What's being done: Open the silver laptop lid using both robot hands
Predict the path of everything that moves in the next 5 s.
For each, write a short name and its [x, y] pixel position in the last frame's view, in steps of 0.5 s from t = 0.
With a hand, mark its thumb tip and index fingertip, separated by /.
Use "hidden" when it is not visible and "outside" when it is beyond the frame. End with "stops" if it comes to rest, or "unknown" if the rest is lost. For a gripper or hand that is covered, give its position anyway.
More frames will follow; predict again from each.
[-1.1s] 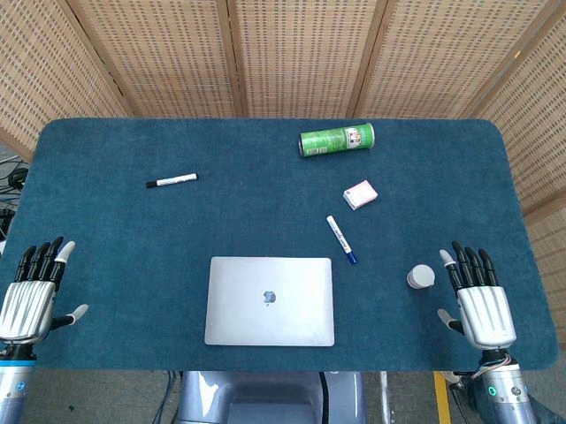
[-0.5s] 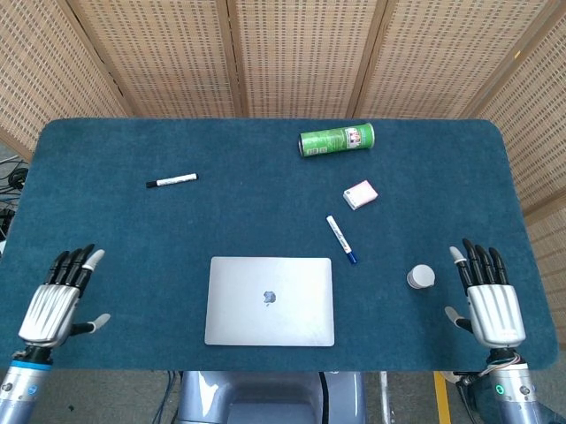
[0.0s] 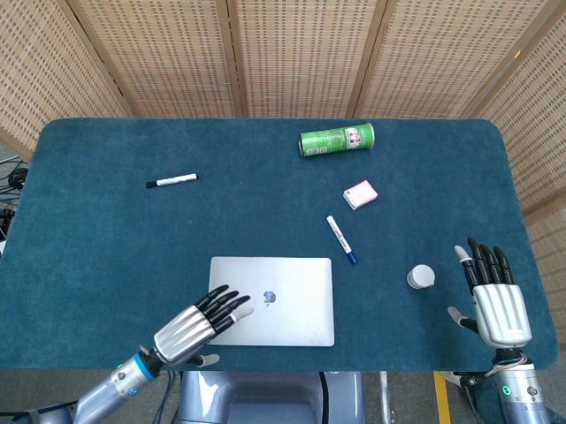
silver laptop: [270, 301] [270, 301] [270, 301] [270, 300] [273, 294] [274, 280] [272, 261] [272, 254] stops
left robot hand: [218, 357]/[252, 310] [251, 356]/[295, 321] [266, 352]/[310, 319] [269, 348]/[313, 315] [271, 341]/[313, 311] [273, 323]/[310, 295] [273, 294]/[303, 264] [272, 279]/[300, 244] [272, 276]/[300, 240] [270, 274]/[296, 238] [270, 272]/[297, 236]
right robot hand: [449, 308]/[456, 246] [452, 308]/[461, 245] [453, 307]/[462, 244] [452, 307]/[462, 244] [452, 307]/[462, 245] [451, 307]/[461, 245] [450, 307]/[459, 246] [416, 320]/[409, 290] [377, 314]/[358, 302] [354, 314]/[329, 284] [344, 315]/[316, 288]

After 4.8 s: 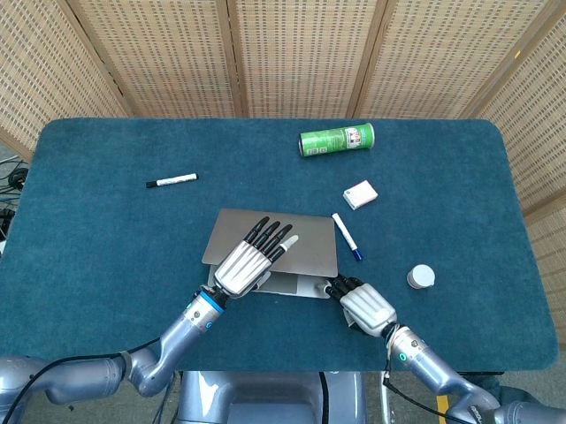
silver laptop: [272, 253] [272, 253] [272, 252] [272, 252] [273, 251] [274, 244] [276, 236] [277, 231] stops
left robot hand: [270, 273]/[297, 237] [270, 271]/[297, 235] [268, 263]/[295, 225] [258, 234]/[282, 193] [249, 214]/[272, 164] [248, 198]/[271, 145] [249, 184]/[270, 135] [246, 174]/[264, 130] [241, 170]/[257, 126] [236, 172]/[253, 127] [190, 182]/[198, 127]
right robot hand: [346, 314]/[318, 287] [341, 317]/[313, 289] [340, 317]/[314, 292] [342, 318]/[316, 293] [342, 317]/[317, 293] [344, 315]/[320, 292] [346, 313]/[322, 290] [347, 313]/[323, 290] [348, 314]/[324, 291] [348, 307]/[322, 279] [392, 276]/[369, 241]

